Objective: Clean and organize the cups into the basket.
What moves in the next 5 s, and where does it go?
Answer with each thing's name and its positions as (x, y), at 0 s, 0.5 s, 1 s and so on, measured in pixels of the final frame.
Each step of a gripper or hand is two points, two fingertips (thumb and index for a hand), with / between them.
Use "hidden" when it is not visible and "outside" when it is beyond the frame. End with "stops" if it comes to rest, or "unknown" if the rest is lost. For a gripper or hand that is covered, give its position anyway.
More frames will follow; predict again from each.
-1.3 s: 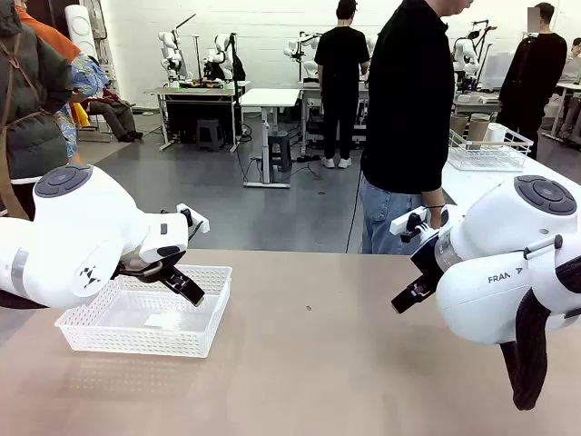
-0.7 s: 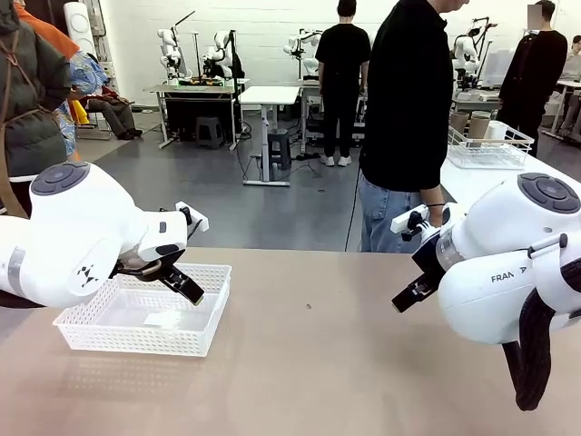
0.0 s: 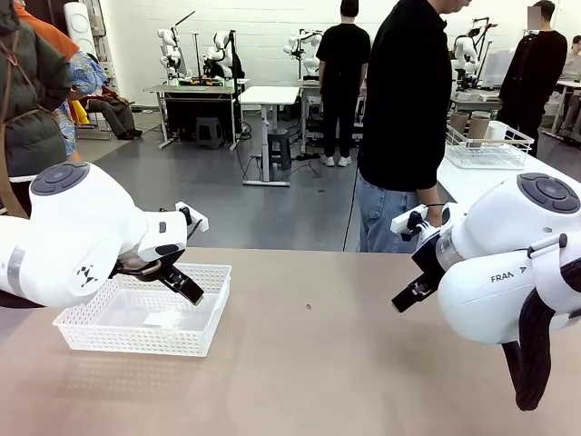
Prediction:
brown cup: (478, 133) (478, 133) (478, 133) (478, 133) (478, 128) (478, 124) (479, 114) (481, 102) (480, 101) (475, 106) (473, 107)
blue towel: hidden hidden hidden hidden hidden hidden hidden (494, 124) (490, 131) (486, 141) (478, 144)
hand on the right: (442, 227)/(436, 239) (446, 214)/(439, 227) (449, 201)/(442, 215) (453, 188)/(445, 203) (463, 155)/(463, 162) (473, 121)/(481, 121) (482, 101)/(494, 99) (489, 88)/(502, 91) (495, 93)/(506, 103) (494, 97)/(501, 103) (498, 99)/(506, 104)
robot's left gripper: (199, 302)/(170, 281) (199, 302)/(170, 281) (198, 292)/(170, 268) (165, 279)/(138, 247) (171, 285)/(145, 254) (175, 249)/(150, 243) (113, 178)/(102, 212) (35, 165)/(30, 210) outside outside outside
robot's right gripper: (428, 286)/(397, 306) (428, 286)/(397, 306) (441, 261)/(409, 284) (467, 236)/(433, 266) (462, 244)/(428, 272) (470, 247)/(433, 263) (493, 251)/(471, 231) (564, 260)/(560, 226) outside outside outside

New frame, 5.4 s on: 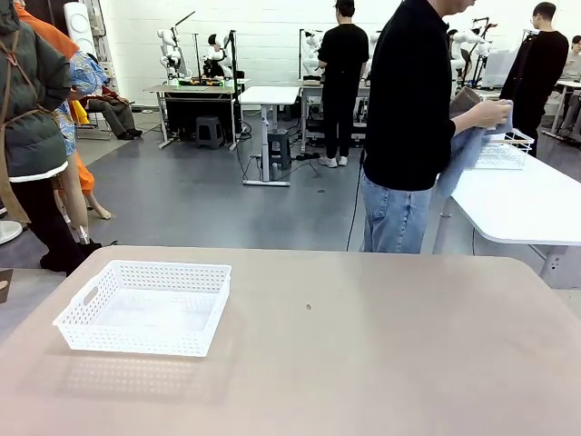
brown cup: (472, 106) (475, 122) (495, 179) (491, 275) (448, 312) stops
blue towel: (472, 144) (479, 153) (484, 158) (482, 161) (478, 164) (473, 158) (466, 152) (451, 145) (445, 144) (458, 149) (463, 147)
hand on the left: outside outside (484, 117)/(494, 124) (486, 126)/(497, 138) (483, 124)/(494, 136) (476, 117)/(486, 125) (468, 112)/(478, 116) (459, 111)/(467, 113) (456, 109)/(464, 112) (466, 109)/(475, 114) (482, 112)/(496, 113)
hand on the right: (502, 102)/(512, 104) (500, 111)/(510, 116) (505, 160)/(523, 163) (495, 241)/(507, 251) (472, 244)/(462, 268) (487, 187)/(486, 203) (494, 138)/(499, 148) (467, 126)/(473, 136) (458, 118)/(464, 125) (472, 117)/(479, 123) (488, 119)/(496, 127)
robot's left gripper: outside outside outside outside outside outside outside outside (47, 245)/outside (54, 245)/outside (66, 254)/(14, 254)
robot's right gripper: outside outside outside outside outside outside outside outside (552, 329)/outside (548, 328)/(576, 364) (532, 327)/(561, 367)

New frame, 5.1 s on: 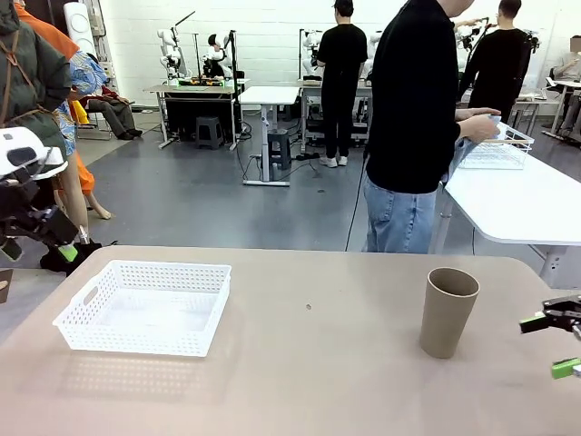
brown cup: (448, 312) (448, 312) (448, 312) (448, 312) (448, 312) (448, 312) (448, 312) (446, 313) (442, 313) (437, 314) (437, 316)
brown cup: hidden (463, 121) (464, 122) (468, 114) (473, 101) (477, 97) stops
blue towel: (464, 146) (478, 142) (479, 144) (483, 135) (485, 120) (482, 115) (484, 117) (485, 117) (484, 118) (485, 121) (492, 123)
hand on the left: (485, 113)/(500, 113) (474, 103)/(483, 109) (466, 108)/(473, 113) (470, 100)/(479, 99) (471, 88)/(484, 82) outside outside outside outside outside (463, 93)/(473, 88)
hand on the right: (492, 119)/(499, 128) (494, 111)/(499, 120) (497, 112)/(500, 122) (499, 104)/(502, 113) (493, 85)/(502, 94) (486, 84)/(498, 95) (486, 86)/(499, 97) (483, 84)/(498, 97) (483, 85)/(497, 98) (485, 87)/(498, 98) (485, 86)/(495, 92)
robot's left gripper: (72, 258)/(21, 257) (87, 268)/(40, 267) (91, 264)/(45, 263) (89, 259)/(42, 257) (91, 259)/(44, 257) (95, 268)/(49, 265) (94, 272)/(50, 266) (92, 282)/(48, 276) (95, 304)/(52, 297) (97, 318)/(55, 311) (98, 328)/(69, 324)
robot's right gripper: (522, 329)/(551, 370) (496, 342)/(521, 382) (482, 328)/(491, 360) (457, 318)/(464, 347) (457, 318)/(463, 347) (456, 315)/(462, 344) (450, 313)/(456, 342) (434, 318)/(442, 346) (423, 316)/(431, 344) (419, 318)/(427, 347) (412, 321)/(418, 347)

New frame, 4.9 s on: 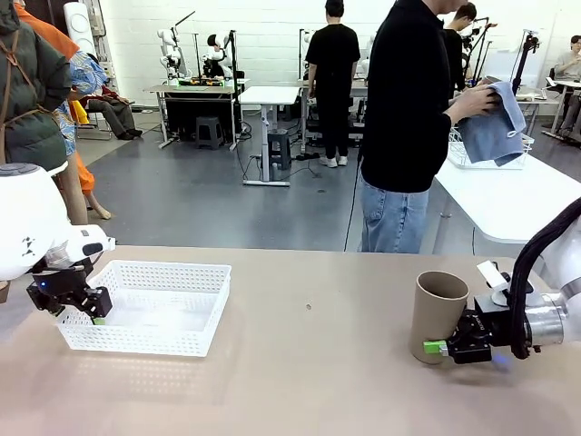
white plastic basket: (147, 309) (150, 309) (152, 309) (192, 305) (243, 314) (283, 335) (296, 334) stops
brown cup: (437, 316) (437, 316) (438, 316) (466, 264) (492, 218) (505, 198) (505, 197) (447, 211) (389, 237) (392, 282) (384, 288)
hand on the left: (462, 94)/(472, 89) (465, 91)/(477, 83) (468, 90)/(479, 81) (471, 90)/(483, 81) (472, 90)/(485, 82) (471, 92)/(484, 83) (471, 92)/(483, 84) (466, 93)/(477, 87) (461, 94)/(470, 91) outside outside
robot's left gripper: (100, 329)/(67, 325) (90, 327)/(77, 326) (85, 327)/(83, 326) (116, 311)/(113, 311) (173, 329)/(171, 328) (204, 350)/(202, 349) (219, 348)/(217, 348) stops
robot's right gripper: (412, 321)/(418, 347) (413, 321)/(420, 347) (415, 321)/(422, 347) (436, 286)/(439, 311) (483, 196)/(484, 219) (474, 212)/(475, 235) (474, 211)/(475, 234) (449, 222)/(451, 248) (398, 247)/(402, 279) (400, 287)/(408, 320) (400, 287)/(409, 319)

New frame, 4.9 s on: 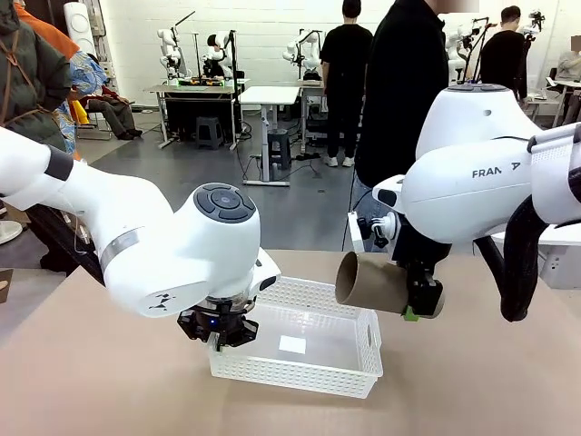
brown cup: (388, 285) (370, 299) (352, 312) (341, 318) (329, 323) (325, 337) (324, 350) stops
brown cup: hidden hidden hidden hidden hidden hidden hidden hidden hidden (470, 120) (490, 138)
hand on the left: outside outside (457, 102)/(466, 103) outside outside outside outside outside outside outside (478, 111)/(496, 108)
hand on the right: outside outside (473, 101)/(479, 108) (475, 102)/(482, 109) (477, 103)/(485, 110) (476, 105)/(484, 111) (482, 102)/(489, 110) (485, 99)/(492, 106) (487, 100)/(495, 107) (489, 101)/(498, 107) (507, 116)/(526, 121)
robot's right gripper: (400, 287)/(409, 319) (388, 298)/(399, 331) (364, 312)/(376, 344) (329, 323)/(337, 351) (337, 329)/(344, 355) (338, 341)/(346, 367) (341, 339)/(352, 369) (367, 279)/(375, 313) (472, 250)/(487, 282) (536, 299)/(562, 336) (540, 302)/(564, 339)

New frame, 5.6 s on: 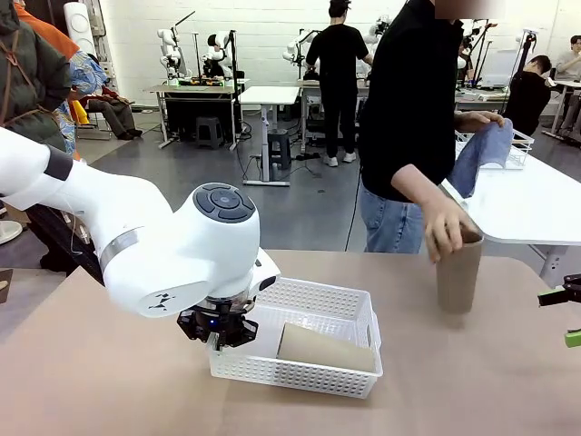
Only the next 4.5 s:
brown cup: (458, 271) (445, 311) (444, 313) (444, 313) (444, 313) (440, 314) (436, 315) (435, 308) (445, 271) (455, 234)
blue towel: (480, 156) (478, 154) (472, 141) (457, 137) (441, 136) (455, 136) (468, 136) (480, 136) stops
hand on the left: (488, 120)/(503, 124) (492, 120)/(508, 120) (482, 108)/(496, 104) (464, 105)/(476, 102) (445, 104)/(455, 104) (459, 104)/(471, 104) (473, 104)/(487, 104) (484, 103)/(499, 103) (483, 101)/(496, 98) (481, 99)/(493, 94)
hand on the right: (478, 232)/(458, 248) (478, 269)/(447, 266) (485, 153)/(481, 161) (472, 113)/(477, 124) (453, 102)/(459, 109) (467, 103)/(470, 111) (480, 104)/(481, 114) (491, 104)/(491, 115) (490, 101)/(494, 112) (489, 98)/(498, 109)
robot's right gripper: (540, 301)/(565, 338) (540, 302)/(564, 338) (527, 310)/(553, 346) (474, 333)/(491, 362) (460, 328)/(473, 354) (442, 323)/(454, 350) (428, 319)/(439, 348) (408, 324)/(419, 350) (414, 317)/(426, 342) (432, 257)/(446, 273)

